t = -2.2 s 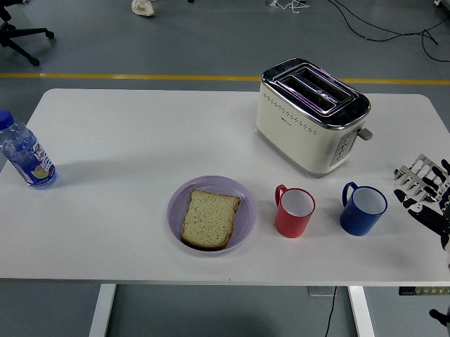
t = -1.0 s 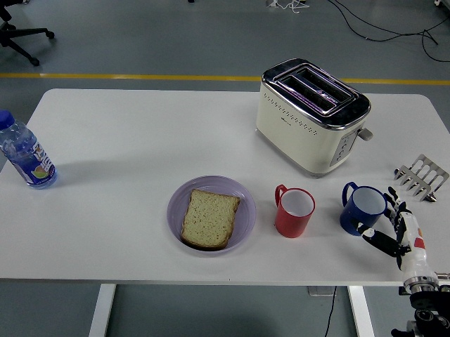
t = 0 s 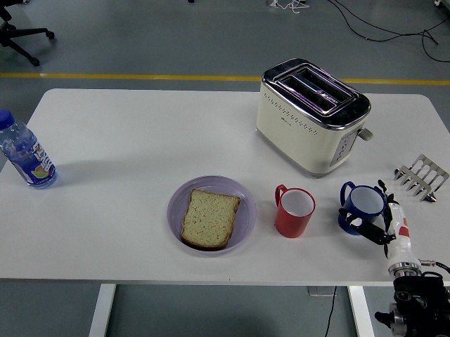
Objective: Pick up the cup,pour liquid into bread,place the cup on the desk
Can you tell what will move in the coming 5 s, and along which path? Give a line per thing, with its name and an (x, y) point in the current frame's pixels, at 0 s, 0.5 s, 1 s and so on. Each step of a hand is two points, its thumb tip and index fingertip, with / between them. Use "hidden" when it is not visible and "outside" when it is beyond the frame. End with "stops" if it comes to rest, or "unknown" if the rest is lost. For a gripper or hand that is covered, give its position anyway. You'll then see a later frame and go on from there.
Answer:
blue mug: (361, 209) (363, 208) (366, 205) (368, 204) (375, 186) (373, 159) (330, 144) (289, 145) (269, 143) (242, 142) (226, 137)
five-fingered robot hand: (341, 211)/(380, 182) (345, 209)/(384, 182) (347, 206)/(378, 183) (351, 203)/(376, 186) (359, 185)/(387, 168) (356, 161)/(386, 140) (311, 150)/(340, 120) (272, 155)/(299, 121) (252, 157)/(274, 119) (228, 164)/(241, 118) (216, 161)/(218, 115)

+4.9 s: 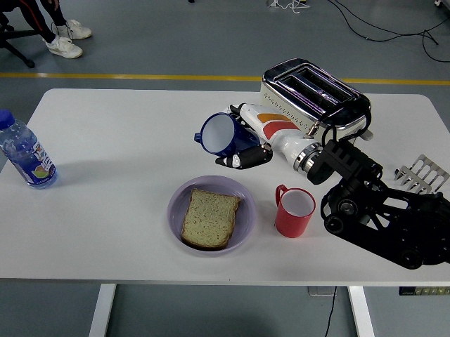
blue mug: (228, 138) (217, 134) (211, 131) (212, 142) (222, 135) (227, 130) (221, 134) (244, 100) (317, 93) (401, 101) (449, 131)
five-fingered robot hand: (217, 161)/(221, 115) (209, 159)/(202, 117) (211, 153)/(193, 116) (217, 161)/(194, 129) (227, 152)/(203, 126) (231, 148)/(209, 120) (224, 153)/(204, 121) (232, 125)/(242, 76) (297, 100)/(328, 67) (383, 103)/(418, 81) (429, 131)/(449, 111)

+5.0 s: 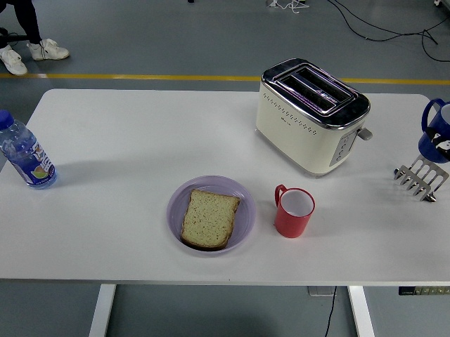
blue mug: (449, 131) (432, 154) (397, 179) (374, 197) (369, 200) (365, 198) (363, 200) (360, 205) stops
five-fingered robot hand: (429, 131)/(449, 111) (413, 155)/(446, 136) (377, 181)/(409, 161) (356, 200)/(386, 179) (351, 203)/(381, 181) (348, 201)/(378, 181) (345, 203)/(375, 183) (343, 207)/(373, 187) stops

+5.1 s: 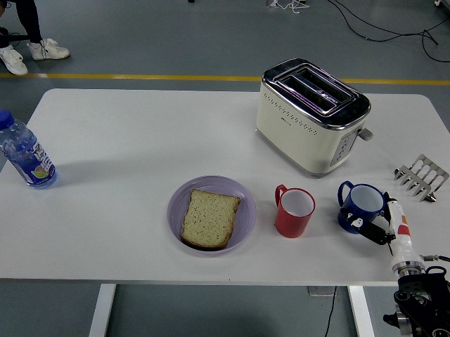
five-fingered robot hand: (342, 210)/(373, 188) (343, 209)/(376, 178) (349, 213)/(384, 179) (350, 211)/(385, 171) (350, 208)/(385, 168) (349, 192)/(386, 147) (377, 147)/(431, 103) (436, 106)/(449, 68) outside outside (440, 140)/(449, 119)

